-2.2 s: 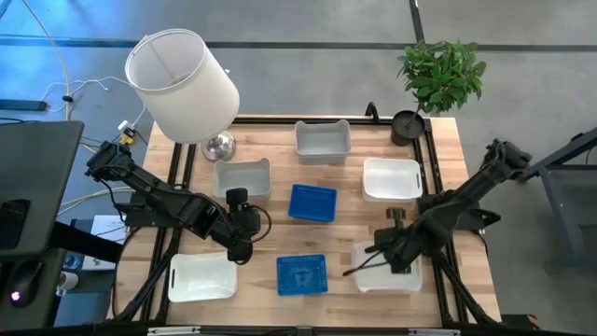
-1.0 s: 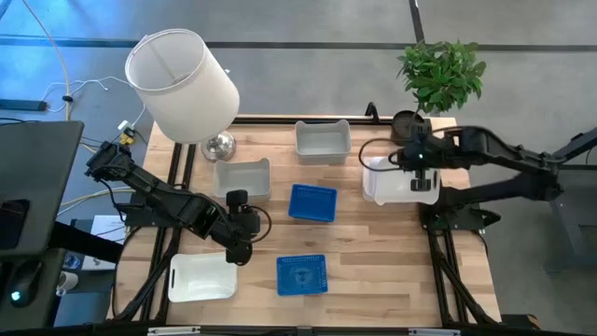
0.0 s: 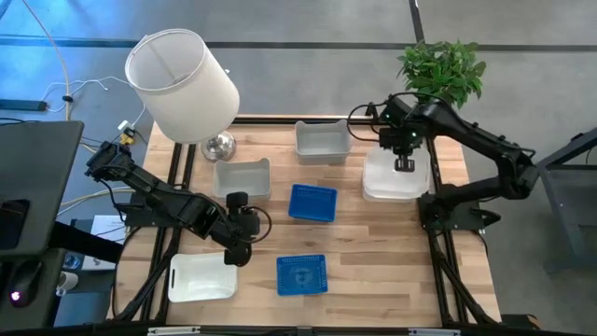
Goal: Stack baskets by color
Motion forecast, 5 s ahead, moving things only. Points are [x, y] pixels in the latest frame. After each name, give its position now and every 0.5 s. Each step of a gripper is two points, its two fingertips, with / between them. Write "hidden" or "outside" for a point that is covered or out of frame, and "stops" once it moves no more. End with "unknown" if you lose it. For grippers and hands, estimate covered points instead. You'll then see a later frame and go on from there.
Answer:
gray plastic basket: [242, 179] [242, 179] [242, 179] [242, 179] [242, 179] [242, 179] [242, 179] [242, 179] [242, 179] [251, 177] [263, 174]
robot's left gripper: [255, 224]/[255, 237] [255, 224]/[255, 237] [255, 224]/[255, 237] [255, 224]/[255, 237] [253, 221]/[253, 234] [255, 208]/[255, 221] [257, 195]/[258, 207] [246, 190]/[248, 201] [245, 196]/[246, 202] [248, 202]/[248, 202] [262, 205]/[262, 205]
robot's right gripper: [394, 152]/[394, 152] [392, 156]/[392, 156] [389, 161]/[389, 161] [389, 161]/[389, 158] [391, 162]/[393, 156] [389, 174]/[391, 167] [380, 186]/[381, 179] [381, 194]/[381, 186] [380, 194]/[381, 186] [379, 190]/[381, 183] [364, 181]/[366, 173]

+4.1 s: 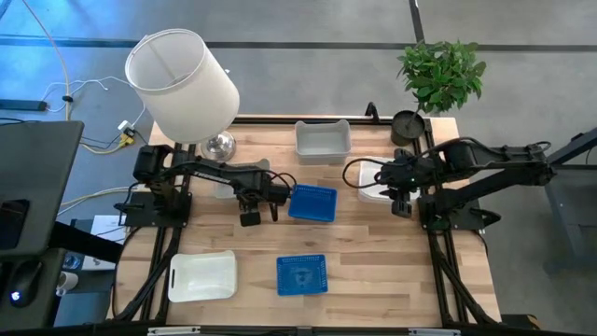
gray plastic basket: [242, 179] [254, 177] [266, 174] [274, 168] [265, 163] [262, 178] [268, 186] [271, 184] [273, 185] [274, 187] [280, 187]
robot's left gripper: [245, 198]/[246, 201] [249, 204]/[249, 204] [265, 204]/[265, 204] [273, 189]/[273, 189] [264, 180]/[264, 180] [258, 200]/[258, 200] [263, 206]/[263, 206] [265, 200]/[265, 200] [265, 201]/[265, 201] [267, 201]/[267, 201] [269, 198]/[269, 198]
robot's right gripper: [380, 193]/[381, 185] [378, 187]/[379, 179] [359, 179]/[361, 171] [345, 163]/[346, 155] [330, 161]/[333, 154] [313, 181]/[316, 175] [310, 183]/[313, 171] [300, 172]/[304, 158] [292, 178]/[295, 164] [292, 181]/[295, 167] [296, 171]/[297, 170]

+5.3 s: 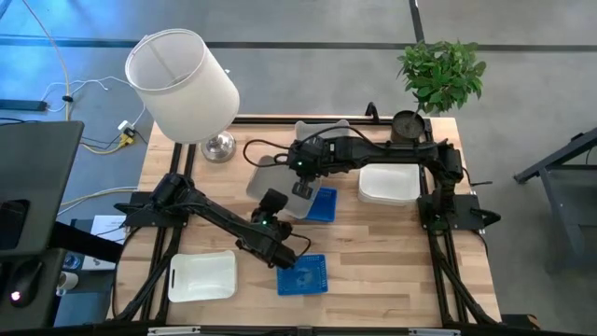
gray plastic basket: [284, 187] [296, 179] [308, 172] [319, 154] [329, 130] [326, 133] [326, 136] [327, 138] stops
robot's left gripper: [271, 196]/[268, 200] [269, 197]/[266, 206] [259, 206]/[258, 216] [255, 207]/[256, 219] [251, 207]/[252, 219] [252, 198]/[253, 210] [252, 194]/[253, 206] [252, 194]/[253, 206] [252, 195]/[253, 206] [245, 202]/[246, 214] [228, 209]/[230, 221]
robot's right gripper: [298, 170]/[298, 170] [305, 167]/[305, 167] [317, 155]/[317, 155] [324, 137]/[324, 137] [329, 112]/[329, 112] [329, 116]/[329, 116] [329, 121]/[329, 121] [332, 121]/[332, 121] [334, 121]/[334, 114] [339, 137]/[339, 132] [342, 163]/[341, 157]

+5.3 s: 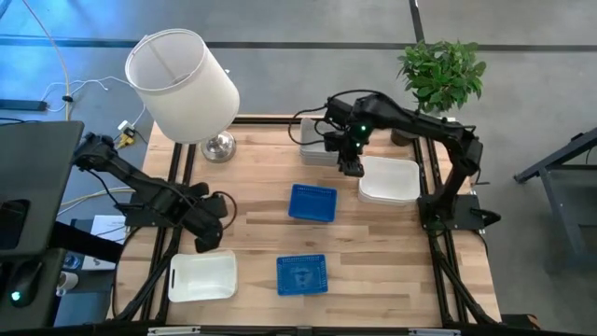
white plastic basket: [202, 276] [202, 276] [202, 276] [204, 276] [210, 276] [220, 271] [227, 261] [235, 244] [238, 230] [241, 216] [250, 203]
robot's left gripper: [217, 216]/[219, 227] [204, 240]/[205, 252] [194, 252]/[194, 263] [193, 246]/[194, 256] [204, 259]/[205, 259] [211, 256]/[211, 256] [218, 245]/[218, 245] [222, 227]/[223, 227] [228, 211]/[228, 211] [228, 196]/[228, 196] [231, 185]/[231, 185]
robot's right gripper: [340, 171]/[339, 165] [331, 187]/[331, 180] [331, 203]/[332, 196] [331, 213]/[332, 206] [331, 211]/[333, 204] [324, 212]/[326, 205] [302, 217]/[305, 204] [291, 213]/[295, 200] [281, 193]/[288, 179] [280, 182]/[287, 169] [277, 181]/[284, 168]

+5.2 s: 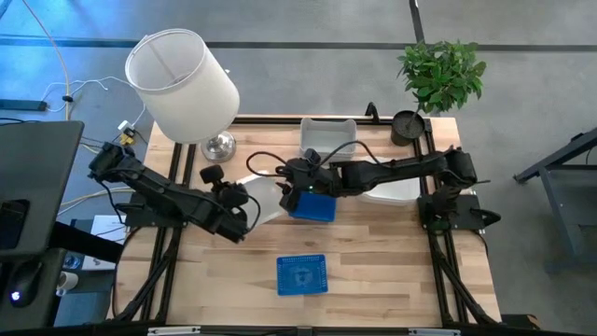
white plastic basket: [255, 200] [257, 198] [257, 197] [259, 198] [268, 199] [280, 196] [311, 184] [342, 173] [367, 167] [382, 168] [396, 169]
robot's left gripper: [235, 185]/[235, 185] [238, 182]/[238, 182] [239, 182]/[239, 182] [238, 181]/[240, 187] [244, 183]/[248, 193] [244, 188]/[246, 198] [242, 186]/[245, 196] stops
robot's right gripper: [277, 183]/[283, 170] [276, 187]/[283, 175] [278, 183]/[279, 182] [279, 182]/[279, 181] [280, 174]/[280, 174] [289, 166]/[289, 166] [315, 162]/[315, 162] [364, 148]/[364, 148] [402, 145]/[402, 145] [421, 157]/[421, 157] [423, 168]/[423, 168]

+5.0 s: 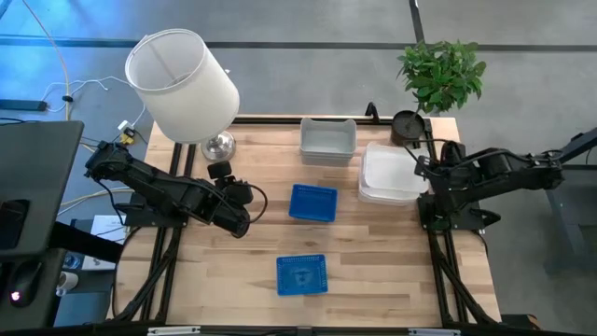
white plastic basket: [396, 169] [394, 171] [393, 176] [391, 178] stops
robot's left gripper: [242, 184]/[244, 194] [241, 186]/[244, 196] [241, 187]/[243, 196] [241, 187]/[243, 196] [241, 187]/[243, 196] [241, 187]/[243, 196] [241, 189]/[243, 198] [239, 196]/[242, 206] [241, 201]/[244, 211] [257, 217]/[258, 227] [275, 234]/[275, 245]
robot's right gripper: [423, 168]/[423, 168] [423, 170]/[423, 170] [421, 174]/[421, 174] [421, 174]/[421, 174] [421, 175]/[421, 175] [417, 174]/[425, 174] [402, 177]/[409, 175] [369, 179]/[374, 175] [339, 197]/[342, 190] [331, 210]/[334, 202] [330, 203]/[334, 196]

